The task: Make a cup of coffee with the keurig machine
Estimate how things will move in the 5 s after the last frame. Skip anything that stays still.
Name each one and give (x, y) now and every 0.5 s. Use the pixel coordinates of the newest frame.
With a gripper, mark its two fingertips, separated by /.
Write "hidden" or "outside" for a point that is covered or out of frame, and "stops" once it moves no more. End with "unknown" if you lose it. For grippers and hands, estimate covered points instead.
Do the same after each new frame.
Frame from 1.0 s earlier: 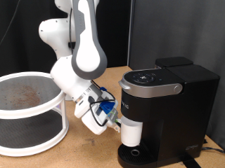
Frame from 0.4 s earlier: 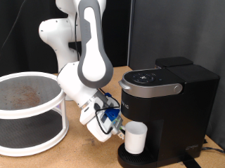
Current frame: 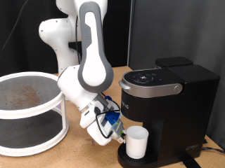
robot gripper: (123, 141)/(125, 136) (118, 144)/(123, 128) (107, 134)/(112, 117) (101, 128)/(105, 110) (104, 110)/(105, 93) (103, 98)/(104, 81) (109, 81)/(108, 63) (115, 65)/(111, 45) (109, 60)/(106, 44) (105, 60)/(103, 47) (105, 53)/(105, 44)

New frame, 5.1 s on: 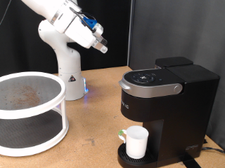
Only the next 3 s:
robot gripper: (105, 51)/(105, 43) (126, 41)/(122, 37) (140, 36)/(135, 36) (143, 43)/(133, 43) (146, 51)/(133, 48) (153, 55)/(138, 51) (148, 62)/(140, 60)

